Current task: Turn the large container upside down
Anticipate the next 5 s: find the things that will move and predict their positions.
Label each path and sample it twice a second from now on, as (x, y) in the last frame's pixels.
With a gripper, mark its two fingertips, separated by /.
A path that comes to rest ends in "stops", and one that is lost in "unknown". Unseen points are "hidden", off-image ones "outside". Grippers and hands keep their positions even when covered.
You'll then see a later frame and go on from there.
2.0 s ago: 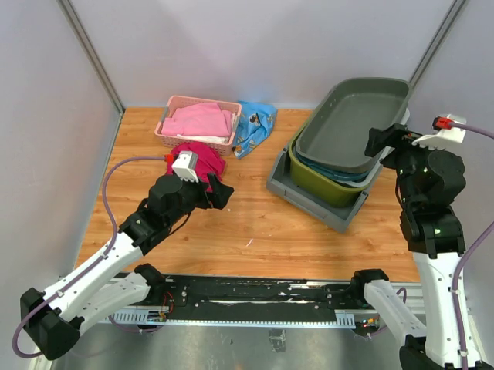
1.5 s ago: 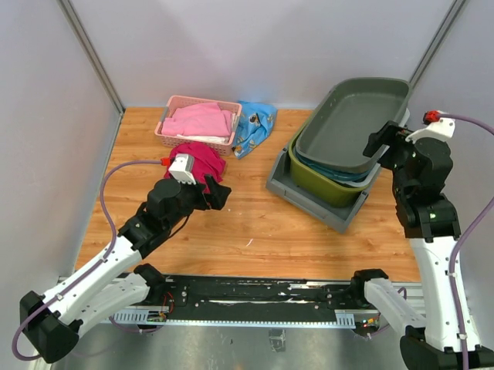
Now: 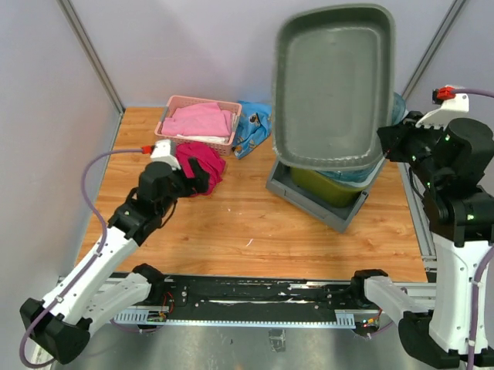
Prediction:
dark grey plastic tray: (333, 88) (242, 173) (232, 224) (235, 221) (235, 221) (234, 219) (222, 208) (197, 212) (180, 232) (189, 229) (199, 230)
magenta cloth: (191, 170) (191, 170) (191, 170) (191, 170) (191, 170) (190, 169) (184, 168) stops
robot's left gripper: (181, 177)/(208, 173) (125, 152)/(150, 132) (132, 169)/(158, 150) (131, 151)/(158, 134) (130, 155)/(156, 137) (136, 167)/(162, 150) (135, 144)/(161, 127) (120, 115)/(147, 95) (121, 118)/(148, 98) (126, 129)/(153, 111) (143, 158)/(169, 144)
robot's right gripper: (379, 128)/(381, 128) (288, 176)/(289, 175) (273, 209)/(275, 207) (239, 218)/(255, 200) (218, 267)/(229, 245) (216, 260)/(220, 253) (216, 248)/(217, 247) (204, 220)/(205, 220) (185, 225)/(185, 225) (217, 209)/(222, 214) (254, 224)/(266, 223)

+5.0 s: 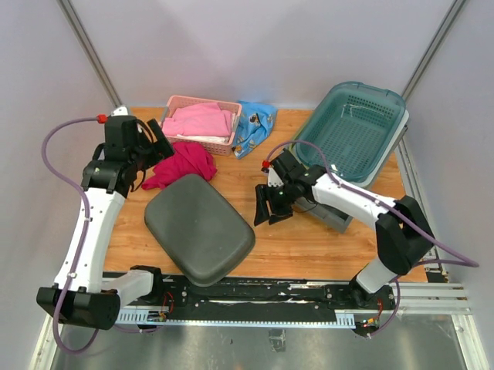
dark grey plastic tray: (200, 230) (200, 230) (206, 233) (218, 240) (206, 240) (196, 239) (193, 238) (171, 232) (154, 223) stops
magenta cloth: (181, 168) (181, 168) (187, 167) (195, 170) (194, 170) (186, 169) (184, 169) (180, 170) stops
robot's left gripper: (144, 160)/(170, 146) (160, 185)/(185, 173) (178, 194)/(200, 184) (194, 204)/(216, 195) (184, 192)/(207, 181) (197, 188)/(220, 178) (211, 191)/(234, 183) (156, 183)/(178, 168) (162, 139)/(188, 127) (240, 131)/(263, 129) (241, 140)/(263, 138)
robot's right gripper: (256, 224)/(269, 223) (257, 256)/(269, 243) (258, 255)/(271, 244) (274, 235)/(290, 229) (251, 234)/(266, 228) (261, 214)/(276, 208) (268, 253)/(280, 243) (220, 238)/(231, 229) (227, 206)/(241, 197) (309, 175)/(331, 172) (310, 184)/(332, 181)

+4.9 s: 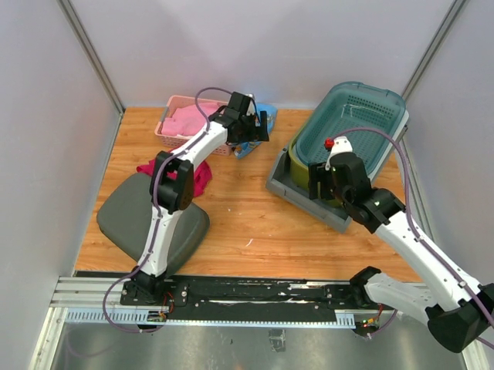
transparent teal tub: (350, 133) (350, 133) (350, 133) (350, 133) (350, 133) (350, 133) (350, 133) (350, 133) (354, 133) (376, 137) (377, 138)
pink basket with folded towels: (198, 125) (152, 121) (142, 122) stops
blue patterned cloth: (253, 127) (232, 128) stops
robot's left gripper: (245, 141)/(267, 139) (188, 137)/(209, 128) (222, 129)/(246, 127) (251, 137)/(273, 136) (234, 145)/(256, 145) (206, 152)/(231, 150) (220, 177)/(245, 178) (224, 184)/(249, 187) (226, 182)/(251, 184) (255, 167)/(278, 168) (284, 177)/(301, 181)
robot's right gripper: (311, 183)/(333, 180) (304, 186)/(325, 182) (303, 185)/(324, 181) (308, 185)/(329, 182) (308, 185)/(329, 182) (311, 186)/(332, 183) (332, 158)/(355, 157) (376, 156)/(389, 161) (378, 159)/(379, 160) (395, 148)/(397, 149) (390, 154)/(391, 154)

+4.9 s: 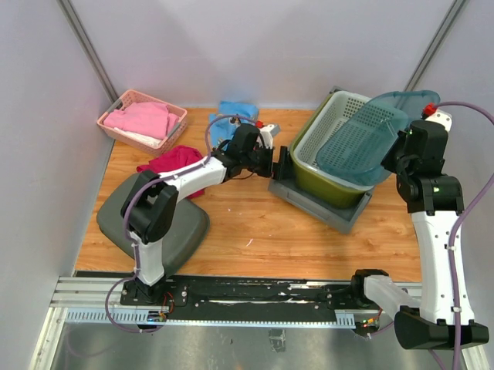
transparent teal tub: (375, 138) (390, 139) (390, 139) (390, 139) (392, 138) (412, 101) (372, 94) (292, 154) (264, 191) stops
white perforated basket: (350, 140) (373, 146) (373, 146) (373, 146) (373, 146) (377, 146) stops
olive green tub: (346, 153) (368, 159) (368, 159) (368, 159) (368, 159) (373, 158) stops
large grey crate: (339, 163) (363, 169) (363, 169) (363, 169) (363, 169) (369, 168) stops
robot's left gripper: (279, 174)/(296, 178) (307, 199)/(321, 207) (303, 199)/(318, 205) (307, 198)/(321, 204) (309, 205)/(322, 211) (319, 207)/(333, 212) (271, 177)/(286, 180) (180, 142)/(203, 133) (182, 164)/(205, 154) (146, 172)/(169, 155) (164, 181)/(185, 167)
robot's right gripper: (390, 153)/(391, 154) (376, 159)/(396, 166) (383, 152)/(405, 159) (412, 143)/(441, 151) (425, 162)/(426, 162) (443, 147)/(445, 148) (418, 133)/(420, 134) (309, 172)/(311, 172) (297, 177)/(317, 176) (229, 186)/(249, 180) (225, 205)/(232, 203)

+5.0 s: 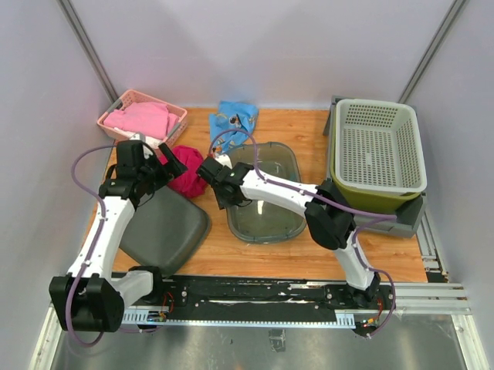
dark grey plastic tray: (153, 223) (151, 227) (141, 230) (136, 230) stops
transparent teal tub: (265, 192) (280, 188) (268, 178) (233, 165) (238, 179) (242, 196) (243, 199) (242, 195) (234, 170) (234, 166) (230, 164)
blue patterned cloth: (232, 128) (232, 128) (232, 128) (232, 128) (232, 128) (232, 128) (232, 128) (232, 126) (231, 116) (230, 113) (228, 112)
robot's left gripper: (166, 182)/(187, 168) (193, 190)/(213, 177) (155, 195)/(174, 176) (152, 158)/(171, 141) (159, 162)/(180, 147) (183, 168)/(204, 157) (191, 171)/(212, 162) (180, 163)/(203, 152) (178, 165)/(201, 153) stops
robot's right gripper: (226, 205)/(231, 203) (254, 193)/(257, 193) (250, 192)/(252, 191) (223, 162)/(224, 163) (253, 173)/(253, 174) (271, 193)/(284, 200) (269, 231)/(286, 225) (254, 240)/(270, 228) (247, 203)/(261, 194) (266, 163)/(282, 161) (247, 161)/(261, 165)

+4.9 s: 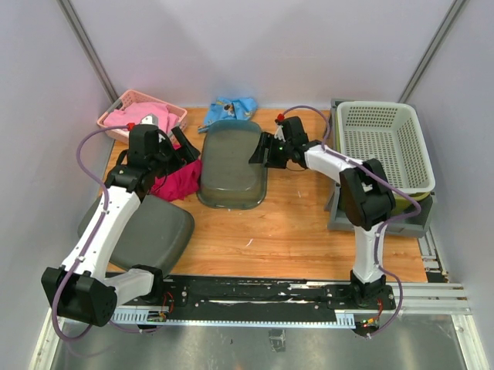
dark grey plastic tray: (136, 230) (130, 232) (126, 232) stops
transparent teal tub: (232, 164) (214, 160) (209, 160) stops
magenta cloth: (171, 173) (155, 170) (148, 168) stops
robot's left gripper: (175, 164)/(198, 151) (175, 164)/(198, 151) (177, 165)/(200, 153) (216, 164)/(242, 161) (239, 171)/(264, 175) stops
robot's right gripper: (249, 162)/(264, 166) (229, 154)/(242, 158) (227, 155)/(241, 160) (302, 128)/(324, 129) (346, 158)/(362, 159) (342, 159)/(357, 160) (342, 159)/(355, 160) (344, 162)/(354, 163) (349, 164)/(350, 164) (361, 142)/(361, 142) (347, 147)/(368, 148)

